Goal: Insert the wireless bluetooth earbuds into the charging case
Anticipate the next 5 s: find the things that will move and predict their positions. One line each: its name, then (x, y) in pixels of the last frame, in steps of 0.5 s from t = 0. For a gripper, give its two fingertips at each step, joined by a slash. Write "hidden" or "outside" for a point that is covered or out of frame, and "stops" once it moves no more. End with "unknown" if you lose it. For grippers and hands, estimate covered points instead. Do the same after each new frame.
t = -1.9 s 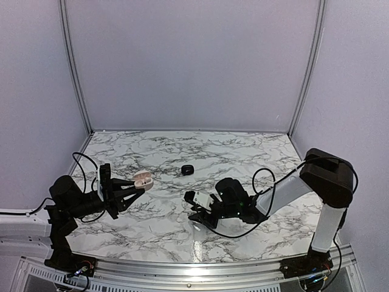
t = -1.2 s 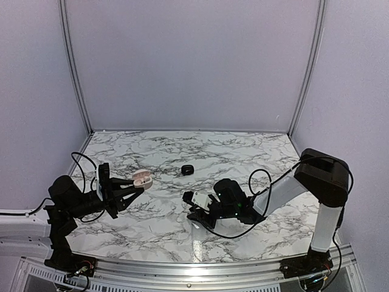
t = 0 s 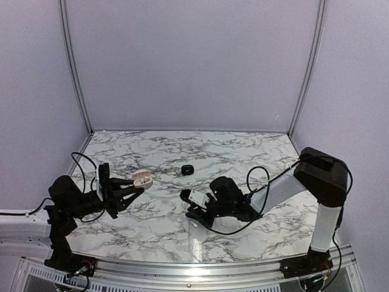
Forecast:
pink charging case: (143, 179) (143, 179) (143, 179) (146, 184) (150, 190) (157, 203) (160, 204) (157, 200) (159, 203) hidden hidden
robot's left gripper: (141, 184)/(143, 189) (141, 184)/(143, 189) (141, 184)/(143, 190) (142, 184)/(143, 190) (147, 193)/(149, 199) (154, 205)/(155, 211) (157, 205)/(159, 212) (153, 201)/(155, 207) (154, 204)/(156, 210) (158, 211)/(159, 216) (162, 211)/(163, 217)
robot's right gripper: (187, 215)/(189, 211) (188, 215)/(190, 211) (188, 214)/(190, 211) (194, 213)/(195, 210) (194, 200)/(196, 197) (186, 201)/(187, 196) (182, 211)/(183, 206) (199, 210)/(201, 206) (184, 197)/(185, 193) (180, 208)/(181, 204) (176, 211)/(176, 206)

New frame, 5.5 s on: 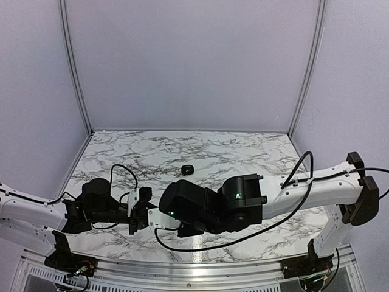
robot's left gripper: (164, 212)/(165, 218) (164, 214)/(165, 219) (165, 214)/(166, 220) (167, 215)/(168, 220) (167, 217)/(168, 223) (168, 220)/(169, 226) (168, 223)/(168, 229) (167, 224)/(167, 230) (167, 221)/(167, 227) (168, 219)/(168, 224) (168, 218)/(169, 224)
robot's right gripper: (174, 213)/(174, 209) (175, 217)/(175, 212) (177, 216)/(176, 211) (176, 217)/(176, 212) (176, 220)/(175, 215) (177, 223)/(175, 219) (176, 226)/(174, 222) (175, 227)/(173, 223) (175, 229)/(172, 220) (174, 227)/(170, 214) (174, 220)/(171, 204)

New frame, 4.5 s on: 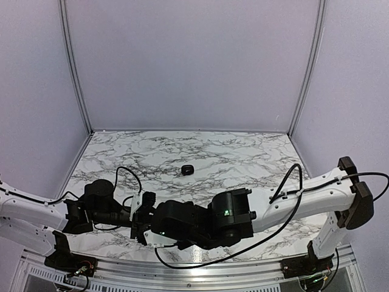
robot's right gripper: (173, 226)/(169, 213) (174, 220)/(171, 204) (177, 219)/(176, 200) (181, 219)/(181, 200) (178, 219)/(179, 193) (177, 222)/(177, 195) (176, 222)/(176, 196) (172, 221)/(172, 195) (172, 220)/(172, 194) (170, 218)/(171, 193) (169, 217)/(171, 192)

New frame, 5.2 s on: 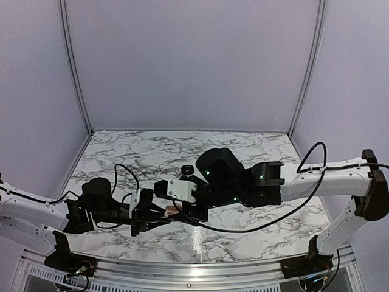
robot's right gripper: (169, 217)/(171, 192) (172, 218)/(174, 195) (172, 221)/(174, 197) (171, 222)/(172, 196) (169, 220)/(170, 193) (167, 220)/(168, 194) (165, 216)/(166, 191) (164, 210)/(166, 186) (166, 212)/(166, 190) (170, 208)/(170, 185) (172, 198)/(173, 186)

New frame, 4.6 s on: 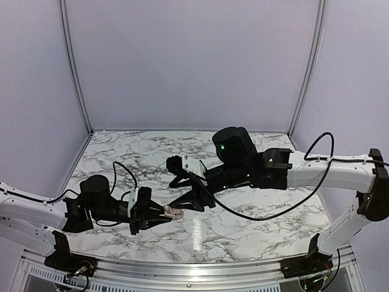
pink charging case: (174, 212) (176, 211) (176, 210) (176, 207) (175, 206) (174, 204) (174, 202) (172, 199) stops
white earbud: (170, 212) (172, 212) (172, 211) (171, 209) hidden (170, 206) (170, 203) hidden hidden hidden hidden
robot's left gripper: (171, 213)/(171, 219) (173, 213)/(173, 219) (172, 211)/(173, 217) (172, 209)/(173, 215) (171, 207)/(172, 213) (170, 205)/(171, 211) (169, 202)/(170, 208) stops
robot's right gripper: (171, 205)/(171, 186) (169, 198)/(170, 187) (166, 201)/(166, 193) (164, 203)/(164, 196) (164, 204)/(165, 199) (166, 200)/(166, 196) (168, 198)/(169, 195) (168, 199)/(168, 196) (168, 199)/(169, 196) (168, 200)/(169, 195) (168, 201)/(170, 187)

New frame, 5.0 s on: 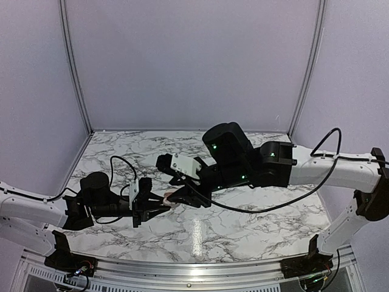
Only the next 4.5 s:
robot's right gripper: (169, 199)/(171, 184) (178, 206)/(181, 185) (175, 205)/(180, 178) (170, 204)/(176, 177) (167, 202)/(173, 176) (166, 201)/(172, 177) (164, 201)/(170, 179) (164, 201)/(169, 180) (175, 192)/(177, 169) (173, 208)/(172, 189)

